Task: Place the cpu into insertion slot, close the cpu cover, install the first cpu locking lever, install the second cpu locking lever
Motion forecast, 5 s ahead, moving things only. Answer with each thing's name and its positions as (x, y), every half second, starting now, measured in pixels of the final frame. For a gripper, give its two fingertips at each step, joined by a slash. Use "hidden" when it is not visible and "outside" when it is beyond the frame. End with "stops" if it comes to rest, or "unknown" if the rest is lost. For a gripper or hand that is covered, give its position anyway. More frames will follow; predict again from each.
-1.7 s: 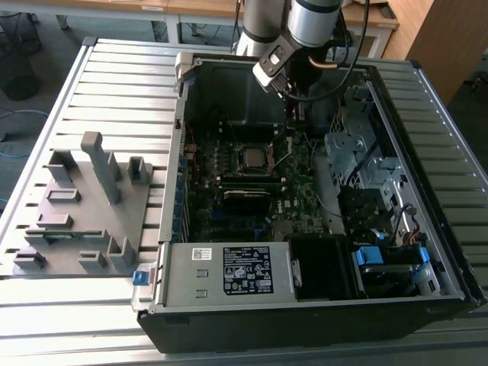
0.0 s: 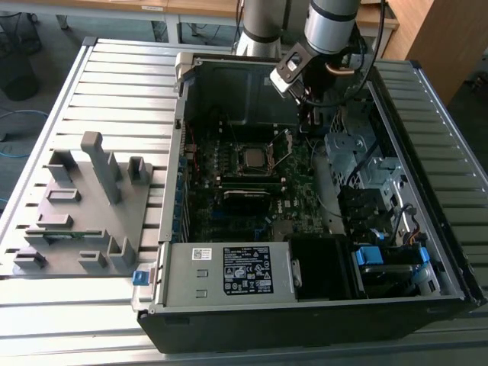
metal cpu cover: (281, 149) (281, 149) (281, 149) (281, 149) (279, 148) (278, 147) (276, 146) (275, 145) (270, 147) (265, 151) (260, 154)
gripper: (308, 139)/(308, 135) (307, 143)/(307, 139) (306, 145)/(306, 141) (306, 145)/(306, 141) (302, 145)/(302, 141) (297, 144)/(297, 140) (293, 144)/(293, 140) (289, 143)/(289, 140) (285, 143)/(285, 139) (282, 143)/(282, 139) (278, 142)/(278, 138)

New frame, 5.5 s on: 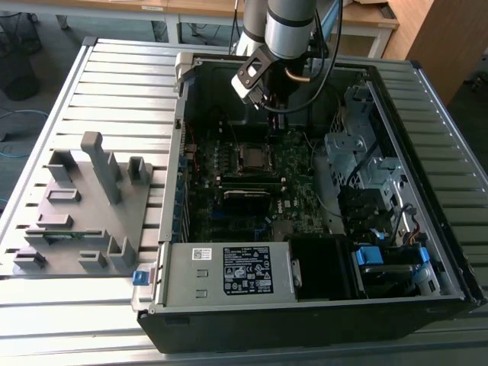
gripper: (274, 142)/(274, 138) (271, 143)/(271, 139) (268, 145)/(268, 141) (266, 146)/(266, 142) (266, 146)/(266, 142) (266, 146)/(266, 142) stops

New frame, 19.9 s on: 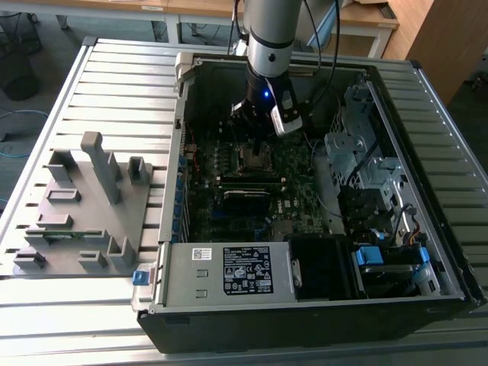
gripper: (258, 155)/(254, 155) (256, 156)/(252, 156) (253, 157)/(249, 157) (250, 157)/(246, 157) (246, 158)/(242, 158) stops

